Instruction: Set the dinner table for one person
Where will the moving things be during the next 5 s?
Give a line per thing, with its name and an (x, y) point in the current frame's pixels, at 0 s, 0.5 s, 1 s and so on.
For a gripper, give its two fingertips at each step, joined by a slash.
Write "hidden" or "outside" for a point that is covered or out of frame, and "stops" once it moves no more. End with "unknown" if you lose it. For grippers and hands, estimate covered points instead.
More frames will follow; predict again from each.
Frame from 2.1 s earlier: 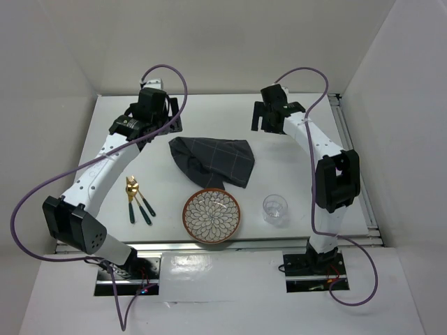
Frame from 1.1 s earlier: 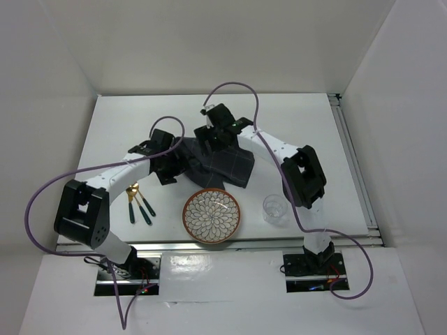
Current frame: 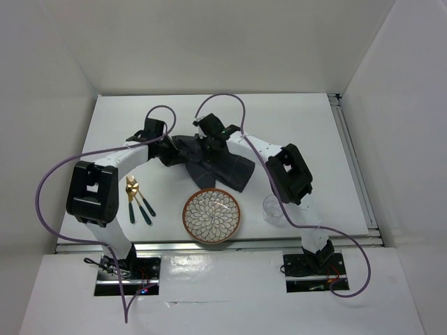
dark checked cloth placemat: (215, 161) (206, 131) (209, 138) (214, 157) (213, 158) (213, 154) (213, 148) (214, 150) stops
robot's left gripper: (185, 160)/(185, 160) (169, 115)/(169, 115) (174, 140)/(191, 133) (154, 150)/(167, 143) (142, 172)/(157, 162) (151, 166)/(151, 166) (153, 175)/(153, 175) (157, 179)/(157, 179) (155, 182)/(167, 176) (149, 167)/(166, 159) (158, 174)/(176, 169)
robot's right gripper: (208, 159)/(208, 159) (235, 107)/(235, 107) (278, 112)/(298, 115) (254, 137)/(265, 138) (255, 162)/(271, 166) (267, 168)/(269, 168) (266, 140)/(266, 140) (268, 142)/(269, 143) (273, 123)/(291, 130) (286, 172)/(304, 185) (279, 203)/(292, 215)

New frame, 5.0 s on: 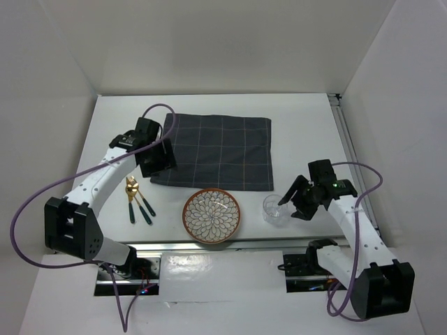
flower-patterned plate with brown rim: (212, 216) (212, 216) (212, 216) (212, 216) (212, 216) (213, 216) (219, 214) (219, 196) (215, 151) (211, 149) (210, 149)
clear drinking glass: (275, 209) (272, 200) (260, 134) (253, 118) (257, 118) stops
robot's left gripper: (158, 174)/(176, 169) (159, 169)/(175, 164) (157, 174)/(174, 168) (163, 205)/(184, 200) (174, 215)/(194, 212) (178, 220)/(195, 217) (195, 214)/(195, 214) (196, 188)/(196, 188) (190, 153)/(190, 153) (189, 155)/(193, 152) (165, 153)/(180, 146)
robot's right gripper: (279, 203)/(292, 215) (283, 213)/(283, 213) (271, 141)/(273, 141) (261, 120)/(262, 121) (266, 121)/(267, 122) (255, 121)/(272, 128) (264, 98)/(285, 107) (286, 112)/(309, 121) (297, 129)/(321, 138) (297, 131)/(321, 140) (293, 132)/(317, 141)

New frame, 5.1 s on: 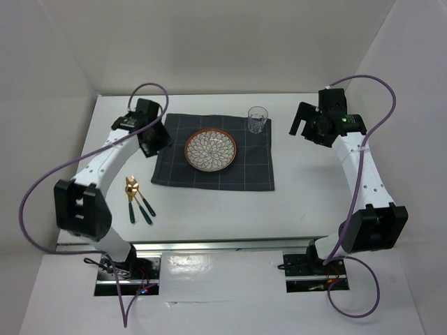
gold spoon with green handle: (131, 203) (131, 203) (131, 203) hidden (155, 160) (206, 157) (252, 156) (253, 160) stops
gold knife with green handle: (138, 201) (138, 201) (138, 201) (131, 202) (126, 202) stops
robot's left gripper: (157, 153)/(169, 146) (139, 214)/(147, 206) (137, 216)/(144, 208) (142, 214)/(146, 210) (150, 173)/(154, 171) (215, 167)/(219, 167) (251, 165)/(255, 165) (245, 168)/(256, 167) (214, 159)/(229, 157) (132, 193)/(145, 185) (142, 213)/(151, 206)
robot's right gripper: (292, 133)/(316, 141) (287, 137)/(310, 145) (284, 140)/(307, 147) (284, 141)/(307, 149) (284, 141)/(307, 149) (288, 141)/(311, 149) (295, 145)/(319, 154) (296, 147)/(320, 157) (292, 144)/(316, 153) (220, 159)/(242, 157) (223, 159)/(246, 157)

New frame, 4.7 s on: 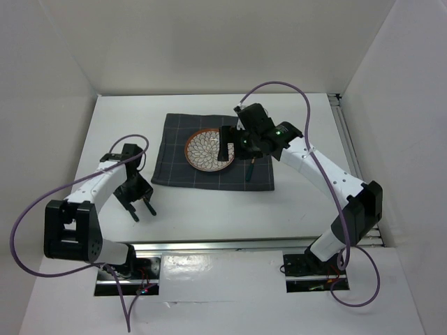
gold fork with green handle: (142, 196) (142, 195) (152, 161) (171, 155) (175, 150) stops
gold knife with green handle: (126, 202) (126, 202) (126, 202) (126, 202) (126, 202) (126, 202) (126, 202) (131, 184) (183, 159) (249, 158) (248, 161)
robot's left gripper: (134, 210)/(147, 200) (148, 206)/(148, 206) (162, 166)/(164, 166) (170, 167)/(172, 167) (167, 161)/(179, 161) (136, 164)/(150, 158) (125, 214)/(135, 204) (130, 207)/(132, 205) (191, 149)/(194, 149) (247, 168)/(250, 168) (242, 168)/(250, 168)
robot's right gripper: (219, 158)/(242, 157) (226, 158)/(250, 157) (233, 156)/(258, 155) (240, 154)/(265, 154) (241, 153)/(265, 153) (241, 153)/(265, 153) (242, 155)/(266, 155) (242, 155)/(266, 155) (265, 144)/(288, 149) (304, 143)/(326, 155) (303, 146)/(324, 158)

